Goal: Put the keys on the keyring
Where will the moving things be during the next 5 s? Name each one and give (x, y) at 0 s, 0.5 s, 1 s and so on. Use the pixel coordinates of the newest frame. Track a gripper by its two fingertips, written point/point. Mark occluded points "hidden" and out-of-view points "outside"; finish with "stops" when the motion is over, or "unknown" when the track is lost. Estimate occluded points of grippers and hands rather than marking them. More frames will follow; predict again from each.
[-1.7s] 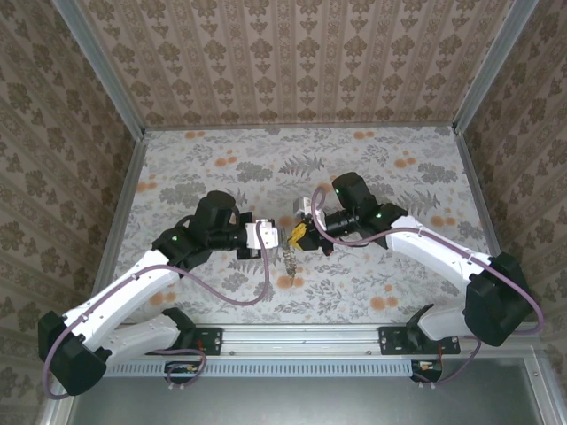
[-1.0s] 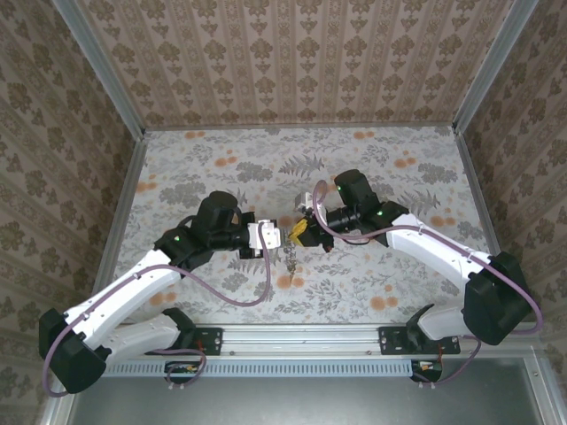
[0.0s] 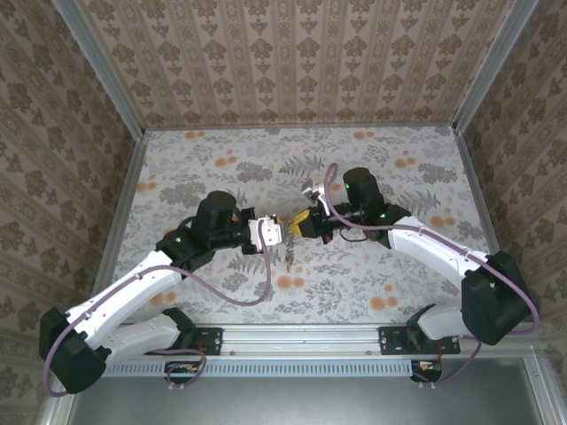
large metal keyring with small rings: (290, 245) (290, 244) (291, 240) (291, 236) (295, 253) (302, 259) (311, 249) (320, 230) (315, 231) (319, 236) (322, 230)
key with green tag: hidden hidden hidden (278, 235) hidden (275, 254) hidden hidden hidden hidden (264, 265)
robot's left gripper: (282, 227)/(282, 227) (283, 227)/(283, 227) (284, 229)/(284, 229) (281, 240)/(281, 240) (274, 237)/(274, 237) (277, 252)/(277, 252) (275, 255)/(275, 255) (253, 258)/(253, 258) (259, 270)/(259, 270) (267, 266)/(265, 273) (259, 234)/(262, 250)
robot's right gripper: (290, 226)/(290, 226) (291, 224)/(291, 223) (291, 223)/(291, 222) (292, 214)/(292, 214) (296, 236)/(296, 236) (304, 242)/(304, 241) (313, 234)/(313, 234) (325, 215)/(325, 214) (325, 215)/(325, 214) (325, 215)/(325, 214) (321, 223)/(321, 222)

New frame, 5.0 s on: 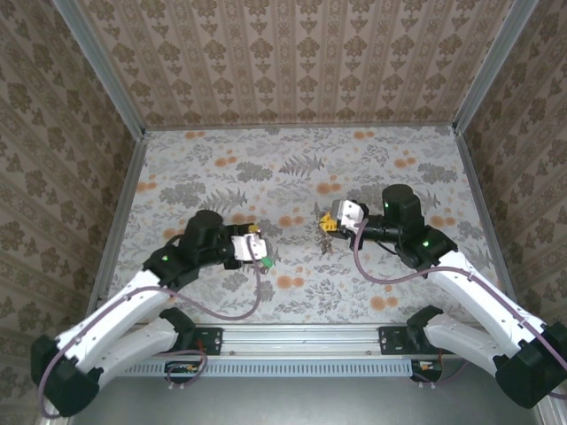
large metal keyring with small rings: (322, 230) (311, 240) (300, 251) (304, 251) (302, 260) (305, 258) (305, 256) (302, 254) stops
robot's left gripper: (259, 233)/(262, 249) (282, 225)/(285, 243) (297, 226)/(297, 241) (292, 224)/(294, 244) (294, 229)/(295, 246) (299, 232)/(299, 245) (300, 238)/(300, 238) (300, 239)/(300, 239) (301, 242)/(301, 242) (301, 242)/(301, 242) (298, 238)/(298, 244)
robot's right gripper: (321, 224)/(321, 223) (307, 238)/(307, 238) (303, 238)/(303, 238) (303, 239)/(303, 238) (303, 238)/(303, 238) (303, 236)/(303, 235) (303, 236)/(303, 235) (308, 242)/(308, 236) (307, 245)/(307, 238) (305, 243)/(305, 237) (303, 237)/(303, 237)

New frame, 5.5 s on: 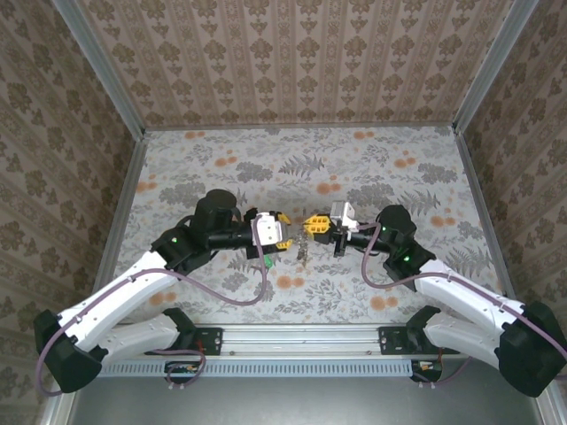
large metal keyring with small rings: (303, 241) (301, 246) (300, 246) (301, 245) (299, 245) (299, 252) (298, 251) (298, 251) (299, 253) (300, 254) (295, 253)
robot's left gripper: (289, 225)/(291, 240) (295, 218)/(297, 225) (298, 223)/(299, 229) (300, 227)/(300, 227) (300, 223)/(301, 232) (297, 233)/(297, 233) (292, 233)/(292, 233) (294, 238)/(294, 238) (295, 237)/(295, 237) (296, 239)/(296, 239) (295, 228)/(296, 242)
robot's right gripper: (304, 225)/(304, 225) (304, 224)/(304, 223) (303, 225)/(303, 225) (303, 228)/(303, 227) (303, 229)/(303, 228) (303, 236)/(305, 225) (304, 241)/(304, 229) (300, 238)/(300, 230) (298, 241)/(298, 236) (298, 241)/(298, 235) (298, 240)/(298, 240)

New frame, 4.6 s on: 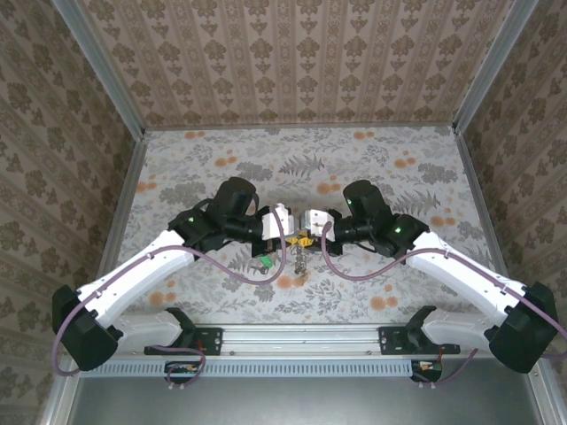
large metal keyring with small rings: (300, 254) (297, 253) (306, 253) (313, 249) (336, 228) (335, 232) (334, 234) (334, 234) (334, 233) (323, 243) (312, 253)
key with green tag: (264, 265) (264, 265) (264, 265) (264, 265) (264, 265) (264, 265) (264, 265) (264, 265) (264, 265) (275, 251) (285, 238)
robot's left gripper: (296, 239)/(296, 239) (287, 225)/(291, 244) (254, 220)/(262, 234) (263, 244)/(265, 258) (269, 238)/(278, 243) (265, 255)/(279, 257) (265, 263)/(272, 263) (263, 264)/(271, 265) (267, 268)/(267, 268) (272, 255)/(272, 255) (280, 234)/(280, 235)
robot's right gripper: (298, 241)/(298, 236) (299, 241)/(299, 241) (306, 245)/(306, 244) (321, 229)/(321, 229) (341, 215)/(341, 214) (341, 216)/(341, 216) (340, 217)/(340, 216) (340, 217)/(340, 217) (339, 217)/(340, 216) (337, 218)/(338, 218) (318, 238)/(318, 237)

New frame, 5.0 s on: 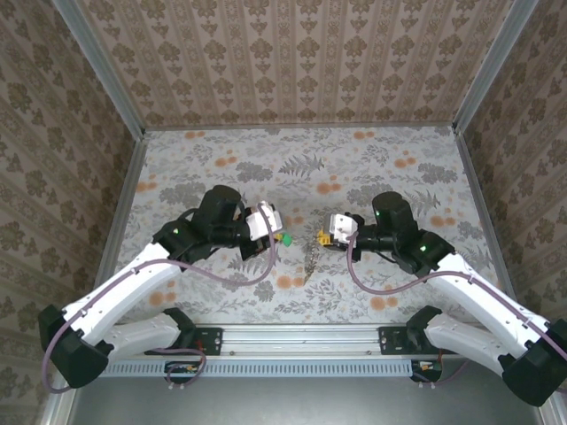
large metal keyring with small rings: (312, 253) (308, 254) (303, 262) (305, 259) (306, 254) (309, 249) (310, 250) (308, 246) (306, 245) (304, 249) (302, 252)
key with green tag: (285, 238) (296, 243) (293, 259) hidden hidden hidden hidden hidden hidden hidden hidden
robot's left gripper: (280, 235)/(280, 235) (292, 238)/(292, 238) (298, 242)/(298, 242) (300, 240)/(300, 240) (301, 236)/(301, 236) (301, 231)/(301, 232) (303, 235)/(303, 235) (302, 233)/(302, 234) (289, 224)/(292, 238) (281, 214)/(285, 230) (296, 228)/(297, 242)
robot's right gripper: (318, 238)/(318, 237) (307, 246)/(307, 245) (304, 247)/(304, 246) (305, 246)/(305, 245) (308, 236)/(308, 236) (309, 231)/(309, 230) (312, 231)/(312, 230) (311, 229)/(312, 229) (309, 221)/(310, 220) (304, 236)/(304, 235) (302, 237)/(302, 236)

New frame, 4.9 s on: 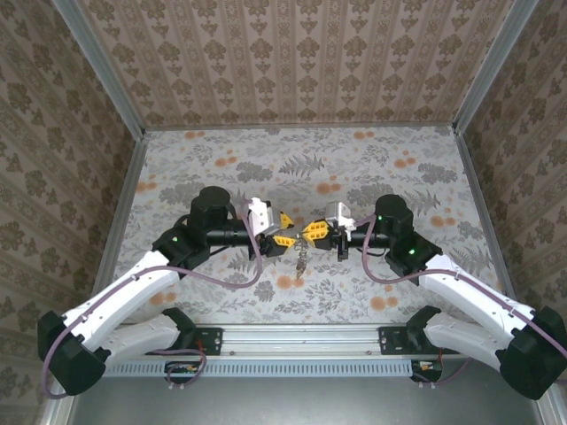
large metal keyring with small rings: (302, 252) (300, 251) (291, 250) (298, 252) (293, 254) (291, 255) (292, 251) (291, 243) (286, 245) (287, 243) (288, 247)
robot's left gripper: (293, 226)/(295, 241) (297, 235)/(297, 235) (289, 234)/(289, 234) (289, 238)/(289, 238) (290, 239)/(290, 239) (289, 240)/(289, 240) (283, 231)/(285, 245) (275, 220)/(280, 235) (284, 224)/(286, 234) (286, 231)/(286, 231) (285, 238)/(285, 238)
robot's right gripper: (303, 235)/(303, 234) (301, 235)/(301, 235) (306, 237)/(307, 224) (301, 239)/(302, 229) (297, 241)/(297, 236) (295, 242)/(295, 241) (292, 236)/(292, 235) (290, 226)/(291, 226) (290, 229)/(290, 228) (290, 233)/(290, 232) (293, 244)/(293, 236)

